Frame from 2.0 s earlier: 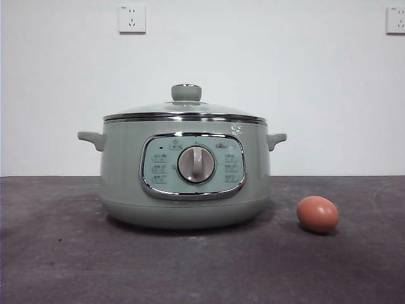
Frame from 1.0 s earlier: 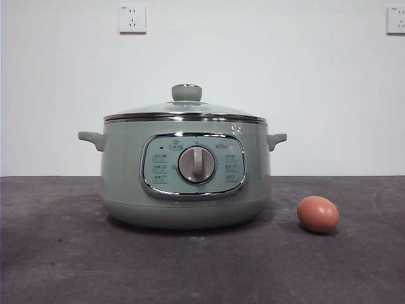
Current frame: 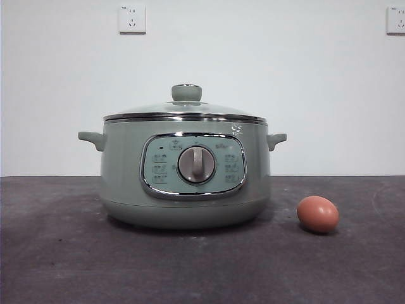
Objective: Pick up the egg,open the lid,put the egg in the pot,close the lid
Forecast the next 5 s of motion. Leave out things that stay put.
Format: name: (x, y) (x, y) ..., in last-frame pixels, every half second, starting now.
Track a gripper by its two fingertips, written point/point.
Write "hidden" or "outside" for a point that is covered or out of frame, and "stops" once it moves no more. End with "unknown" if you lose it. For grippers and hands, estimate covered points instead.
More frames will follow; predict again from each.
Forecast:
brown egg: (318, 214) (318, 214) (318, 214) (319, 214) (334, 185) (371, 59) (389, 6) (390, 4) (390, 4) (367, 11) (276, 50)
glass pot lid with knob: (185, 108) (185, 108) (185, 108) (185, 108) (185, 108) (185, 108) (185, 108) (185, 108) (185, 108) (166, 75) (121, 1)
left gripper: outside outside outside outside outside (118, 21)/(158, 0) (147, 66)/(188, 50) (169, 98)/(208, 89) (174, 100)/(205, 96) (172, 92)/(199, 88) outside
right gripper: outside (337, 80)/(391, 115) (304, 155)/(360, 168) (292, 217)/(343, 216) (314, 189)/(349, 182) (349, 59)/(389, 58) (367, 4)/(404, 6) (370, 1)/(404, 3) (370, 1)/(404, 3) (347, 8)/(383, 12) (256, 48)/(292, 54)

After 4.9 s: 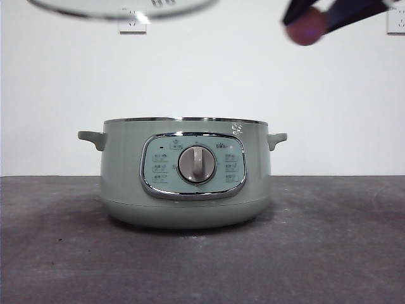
brown egg: (306, 26) (202, 109) hidden hidden hidden hidden hidden hidden hidden hidden hidden
glass pot lid with knob: (121, 1) hidden hidden hidden (138, 30) (170, 72) (182, 97) (185, 105) stops
left gripper: outside outside outside outside outside (166, 68)/(198, 63) (171, 83)/(201, 79) (176, 95)/(204, 93) (177, 99)/(204, 97) (175, 101)/(205, 97) (146, 54)/(184, 36)
right gripper: (285, 23)/(323, 32) (187, 109)/(215, 111) (180, 167)/(210, 169) (180, 110)/(221, 110) outside outside outside outside outside outside outside

